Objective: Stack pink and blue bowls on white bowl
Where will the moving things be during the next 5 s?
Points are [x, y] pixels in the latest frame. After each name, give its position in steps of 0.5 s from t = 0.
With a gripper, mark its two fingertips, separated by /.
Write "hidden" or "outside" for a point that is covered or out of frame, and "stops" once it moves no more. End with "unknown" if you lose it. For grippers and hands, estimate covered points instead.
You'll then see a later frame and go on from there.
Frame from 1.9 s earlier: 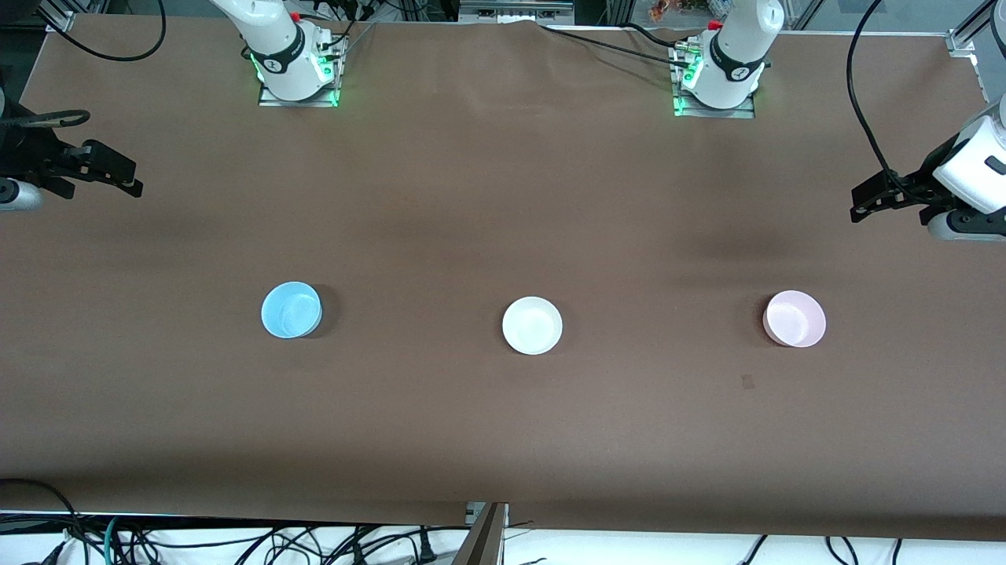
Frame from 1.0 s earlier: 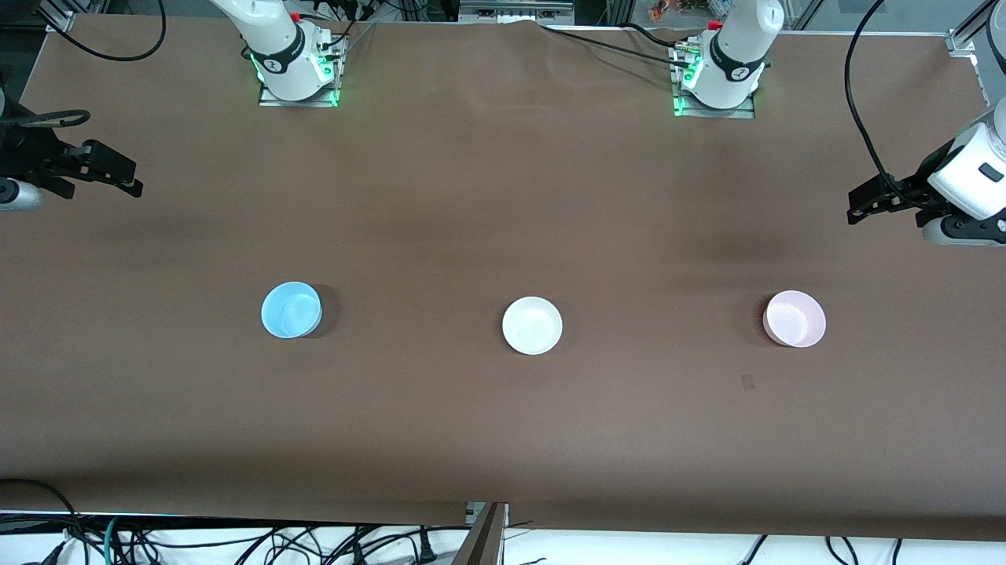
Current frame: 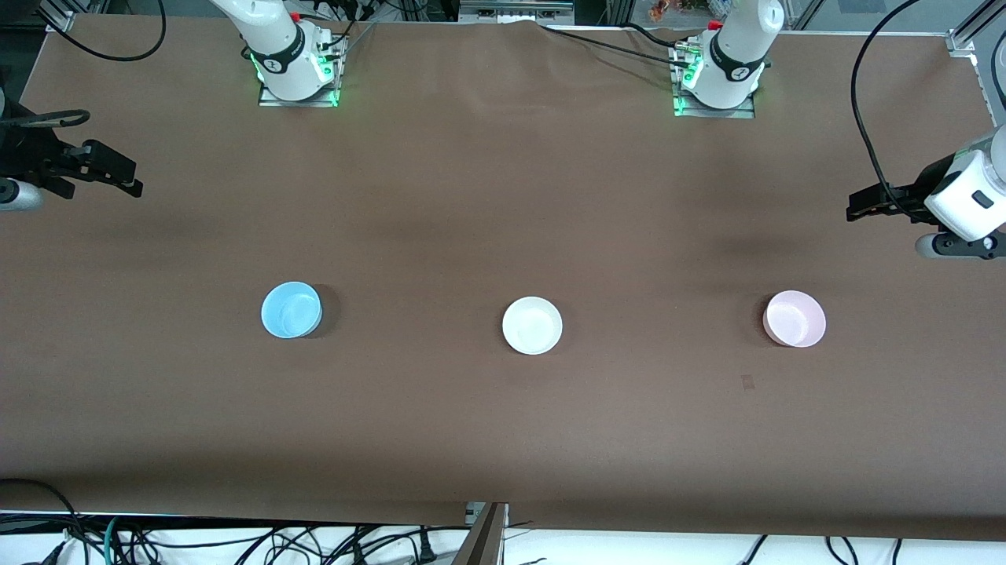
pink bowl: [794, 319] [794, 319] [794, 319] [794, 319] [792, 318] [782, 313] [757, 304] [628, 286] [544, 311] [532, 317] [531, 319]
robot's left gripper: [851, 214]/[909, 216] [890, 255]/[946, 274] [885, 325]/[934, 353] [832, 333]/[870, 361] [807, 327]/[834, 349] [808, 333]/[810, 335] [770, 324]/[771, 325] [646, 302]/[647, 303] [561, 322]/[562, 323] stops
robot's right gripper: [74, 193]/[137, 192] [74, 193]/[137, 192] [75, 193]/[137, 192] [75, 193]/[138, 192] [81, 197]/[143, 196] [85, 199]/[146, 197] [105, 211]/[162, 209] [101, 210]/[158, 209] [107, 216]/[163, 215] [129, 233]/[180, 237] [154, 249]/[202, 247]

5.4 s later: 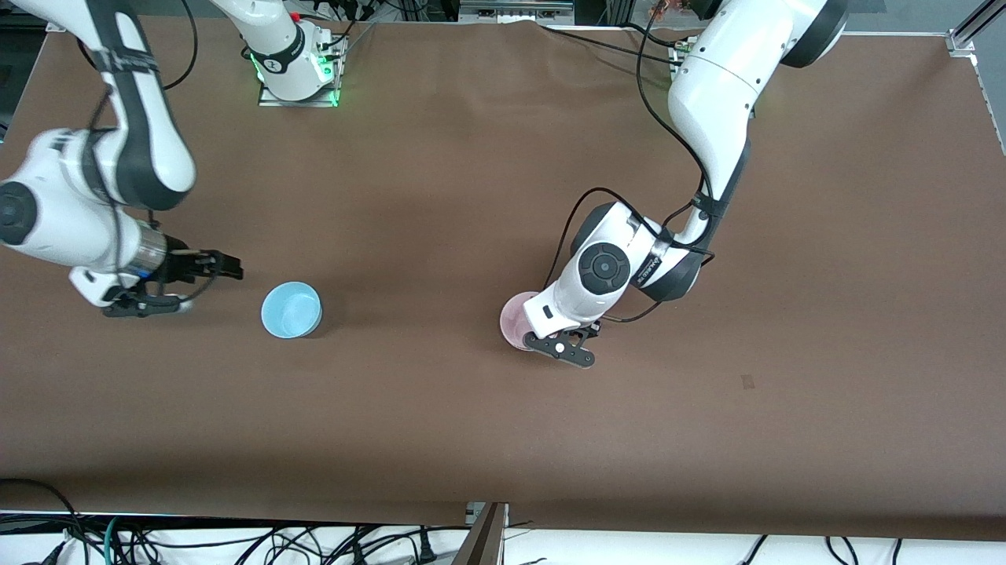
blue bowl: [291, 309] [291, 309] [291, 309] [288, 311] [293, 314] [348, 309] [459, 295] [499, 300] [524, 310] [528, 320] [531, 320]
robot's left gripper: [543, 322]/[565, 330] [557, 304]/[602, 319] [691, 291]/[749, 296] [764, 237]/[827, 239] [766, 240]/[828, 243] [788, 238]/[850, 239] [834, 217]/[899, 220] [830, 206]/[895, 209] stops
robot's right gripper: [193, 278]/[237, 275] [226, 306]/[267, 302] [244, 315]/[278, 312] [261, 314]/[263, 314] [251, 312]/[252, 312] [315, 301]/[316, 302] [431, 286]/[432, 286] [495, 283]/[496, 283] [496, 300]/[497, 301] [502, 310]/[503, 311] [508, 310]/[509, 311]

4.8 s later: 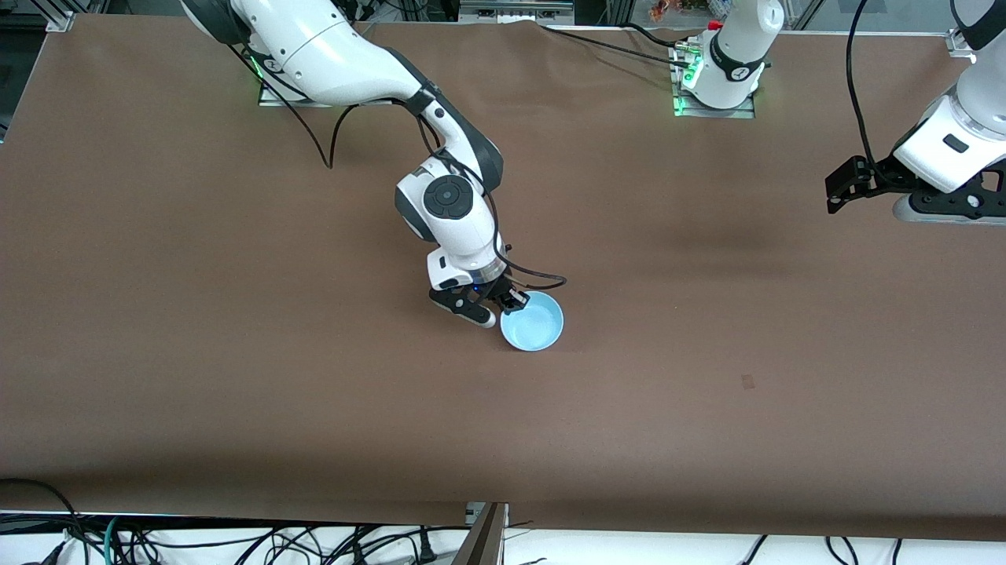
robot's right gripper: [506, 311]/[507, 311] [507, 310]/[508, 311] [505, 310]/[506, 310] [499, 307]/[513, 313] [486, 292]/[525, 310] [377, 242]/[430, 260] [229, 195]/[289, 204] [204, 198]/[260, 201] [143, 187]/[201, 189] [130, 169]/[189, 170] [125, 172]/[184, 170]

